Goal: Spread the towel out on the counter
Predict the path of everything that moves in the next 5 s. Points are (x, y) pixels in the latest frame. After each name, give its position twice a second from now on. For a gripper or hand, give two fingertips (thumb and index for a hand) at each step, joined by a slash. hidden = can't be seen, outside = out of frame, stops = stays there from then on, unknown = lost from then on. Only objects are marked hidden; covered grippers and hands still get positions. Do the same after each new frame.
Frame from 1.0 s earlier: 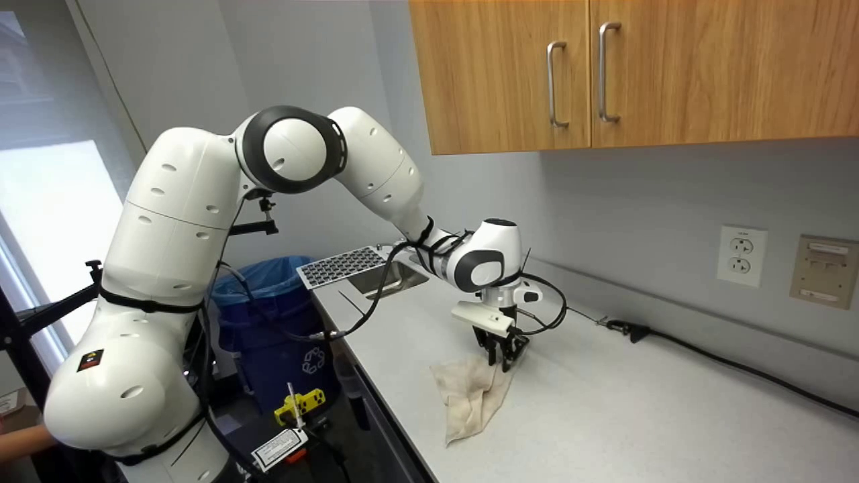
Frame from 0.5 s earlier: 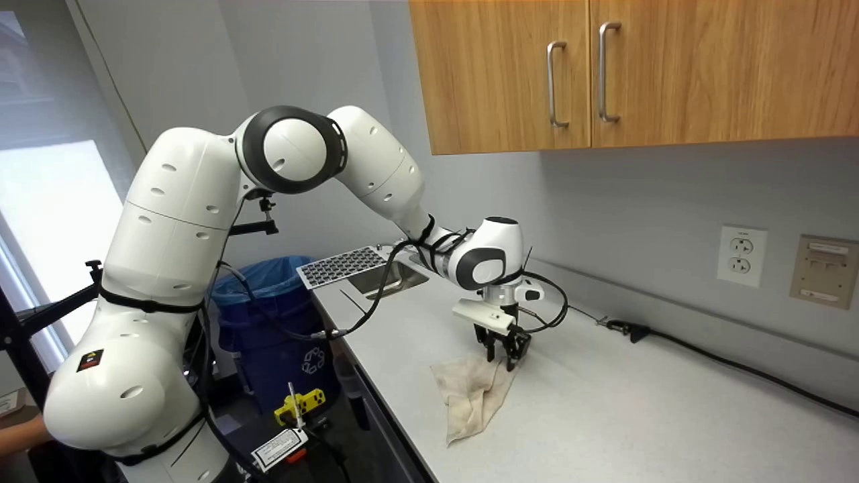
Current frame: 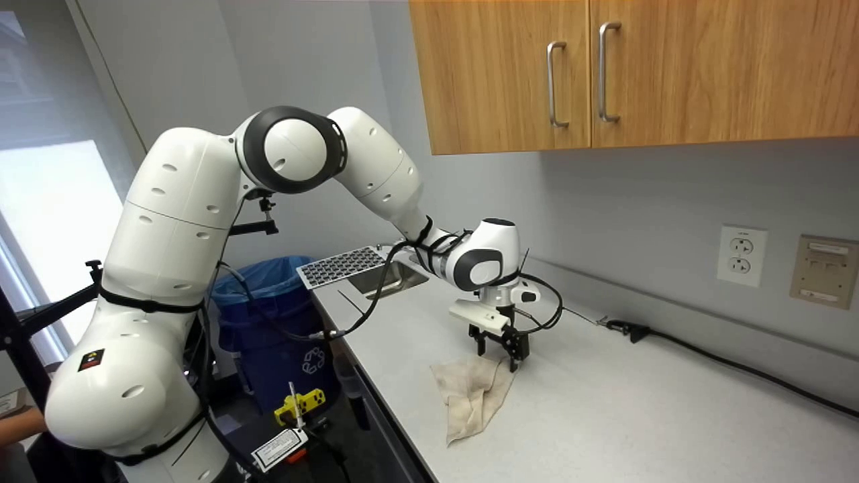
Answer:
stained beige towel: (475, 389) (475, 389) (475, 389) (475, 389) (475, 389) (476, 389) (476, 388) (476, 388) (487, 390) (499, 394) (506, 401)
human hand: outside outside outside outside (48, 374)/(66, 384) (46, 370)/(62, 379) (42, 365)/(58, 373) (39, 360)/(54, 367) (29, 384)/(50, 399) (19, 410)/(47, 431) (15, 414)/(47, 427)
gripper: (513, 370)/(483, 355) (509, 369)/(480, 354) (506, 371)/(480, 356) (501, 373)/(478, 358) (500, 373)/(479, 359) (495, 375)/(475, 361) (486, 377)/(477, 370) (490, 367)/(489, 366) (533, 353)/(532, 353) (565, 378)/(564, 377) (571, 401)/(565, 397)

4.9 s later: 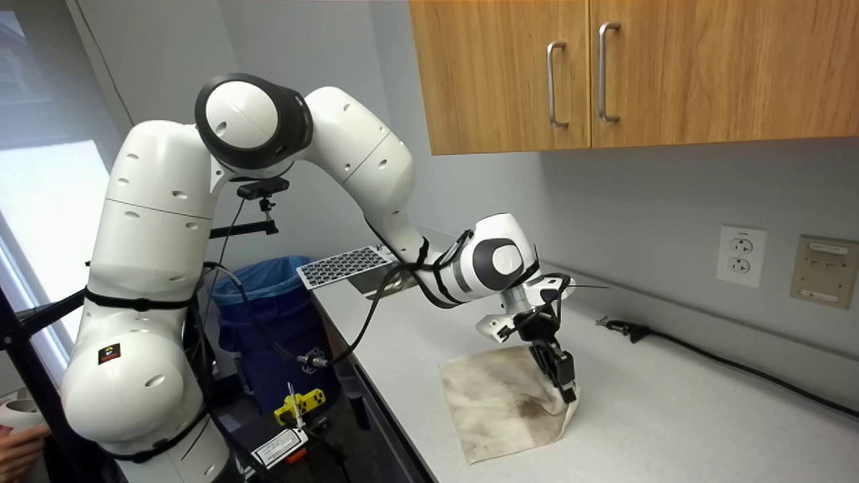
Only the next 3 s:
human hand: (16, 416)/(48, 429) (8, 404)/(38, 412) (5, 386)/(29, 390) (4, 384)/(28, 390) outside outside outside
gripper: (571, 399)/(566, 397) (572, 399)/(555, 389) (579, 371)/(558, 360) (568, 362)/(548, 351) (533, 357)/(514, 343) (502, 332)/(482, 318) (475, 307)/(454, 292)

